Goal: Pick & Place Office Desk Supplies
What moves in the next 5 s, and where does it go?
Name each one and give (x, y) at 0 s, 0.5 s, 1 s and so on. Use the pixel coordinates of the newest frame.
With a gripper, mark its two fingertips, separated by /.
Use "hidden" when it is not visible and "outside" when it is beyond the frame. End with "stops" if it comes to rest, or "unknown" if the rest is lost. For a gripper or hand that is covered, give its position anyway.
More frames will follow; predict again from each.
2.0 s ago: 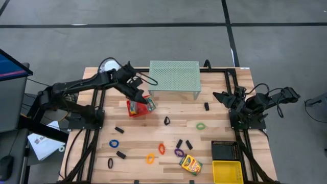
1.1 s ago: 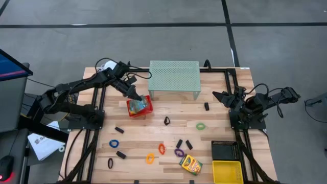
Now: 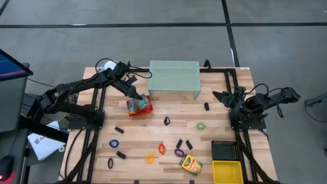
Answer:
robot's left gripper: (142, 99)/(142, 99) (141, 103)/(141, 103) (140, 105)/(140, 105) (138, 104)/(138, 104) (131, 99)/(133, 98) (137, 97)/(138, 97) (150, 126)/(149, 126) (155, 142)/(155, 143) (150, 152)/(149, 154) (145, 159)/(144, 161) (144, 160)/(143, 163)
robot's right gripper: (215, 94)/(213, 92) (215, 94)/(213, 92) (215, 94)/(213, 92) (215, 94)/(213, 92) (215, 94)/(213, 92) (215, 94)/(212, 92) (215, 93)/(212, 92) (211, 115)/(208, 115) (200, 143)/(199, 141) (195, 163)/(199, 161) (191, 168)/(196, 166)

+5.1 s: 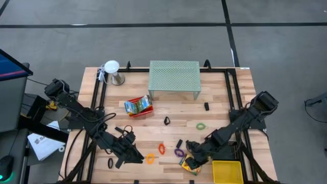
crayon box: (191, 165) (191, 165) (191, 165) (191, 165) (190, 164) (184, 160) (179, 157) (177, 155) (177, 155) (176, 155) (174, 156)
purple hair tie: (179, 153) (179, 153) (179, 153) (179, 153) (179, 152) (175, 149) (171, 146) stops
robot's left gripper: (144, 159)/(143, 163) (143, 160)/(142, 163) (144, 158)/(143, 162) (145, 157)/(144, 161) (145, 157)/(144, 161) (144, 159)/(143, 162) (144, 159)/(143, 162) (146, 154)/(146, 157) (163, 158)/(166, 159) (159, 157)/(163, 158) (158, 158)/(162, 159)
robot's right gripper: (191, 169)/(195, 167) (180, 158)/(183, 153) (187, 154)/(186, 148) (199, 168)/(198, 164) (201, 176)/(201, 172) (200, 179)/(200, 175) (190, 165)/(190, 161) (188, 157)/(189, 153) (192, 152)/(193, 148) (184, 149)/(185, 146) (184, 156)/(186, 152)

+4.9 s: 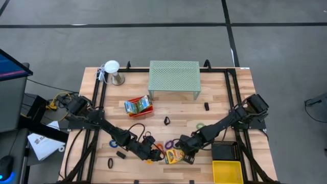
crayon box: (175, 156) (170, 156) (168, 156) (168, 155) (168, 155) (168, 155) (165, 150) (161, 141) (156, 125) (153, 106) (147, 102)
purple hair tie: (169, 145) (169, 145) (169, 144) (170, 144) (170, 144) (170, 143) (171, 138) (172, 135) stops
red hair tie: (159, 148) (157, 146) (156, 145) (156, 144) (156, 144) (156, 144) (155, 141) hidden hidden (154, 140) (154, 140)
robot's left gripper: (158, 159)/(161, 159) (157, 159)/(161, 160) (157, 154)/(160, 155) (157, 152)/(159, 152) (159, 152)/(161, 153) (160, 151)/(160, 151) (160, 147)/(160, 147) (161, 140)/(161, 140) (159, 124)/(159, 124) (150, 104)/(150, 104) (144, 98)/(144, 98)
robot's right gripper: (186, 154)/(187, 151) (181, 159)/(182, 156) (178, 159)/(179, 156) (178, 159)/(179, 156) (177, 159)/(179, 156) (177, 159)/(179, 156) (177, 160)/(178, 157) (176, 161)/(178, 158) (176, 162)/(177, 159) stops

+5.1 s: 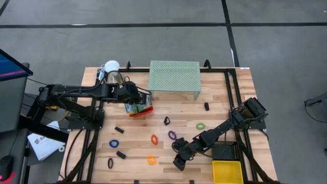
robot's left gripper: (142, 98)/(142, 98) (141, 97)/(141, 97) (137, 102)/(137, 102) (140, 101)/(142, 101) (149, 102)/(149, 102) (150, 103)/(150, 103) (143, 101)/(143, 101) (142, 100)/(142, 100) (143, 101)/(143, 101) (129, 138)/(129, 138) (115, 137)/(117, 138)
robot's right gripper: (173, 163)/(175, 160) (172, 161)/(173, 158) (172, 162)/(174, 159) (172, 162)/(174, 159) (171, 160)/(172, 157) (170, 159)/(172, 156) (169, 157)/(171, 154) (169, 156)/(171, 153) (169, 155)/(171, 153) (163, 154)/(165, 152) (161, 139)/(162, 136)

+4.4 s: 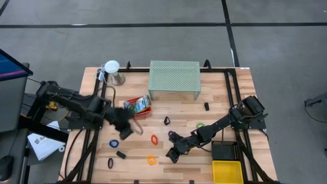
black hair tie: hidden hidden hidden hidden hidden (136, 131) (150, 126) (155, 126) (160, 127) (166, 127) (170, 141)
robot's left gripper: (133, 133)/(133, 133) (116, 140)/(117, 141) (116, 132)/(122, 133) (117, 129)/(123, 129) (120, 129)/(120, 129) (140, 136)/(140, 136) (149, 124)/(149, 124) (164, 124)/(163, 124) (165, 124)/(165, 124) (166, 124)/(165, 124) (161, 144)/(161, 146)
robot's right gripper: (166, 155)/(167, 153) (160, 142)/(161, 140) (166, 131)/(166, 127) (167, 131)/(167, 128) (167, 133)/(167, 129) (169, 138)/(169, 134) (168, 135)/(168, 131) (166, 131)/(167, 127) (166, 128)/(166, 124) (168, 132)/(168, 132) (172, 142)/(172, 142)

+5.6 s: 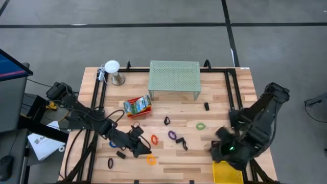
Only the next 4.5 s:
robot's left gripper: (150, 150)/(152, 152) (152, 146)/(153, 148) (152, 145)/(154, 147) (153, 144)/(154, 146) (153, 144)/(154, 146) (141, 164)/(142, 167) (107, 170)/(110, 171) (107, 157)/(111, 159) (108, 160)/(111, 162) (110, 161)/(111, 162)
robot's right gripper: (213, 149)/(213, 149) (234, 148)/(234, 148) (230, 150)/(230, 150) (231, 151)/(233, 150) (231, 149)/(236, 146) (216, 144)/(220, 142) (207, 139)/(212, 136) (205, 138)/(211, 135) stops

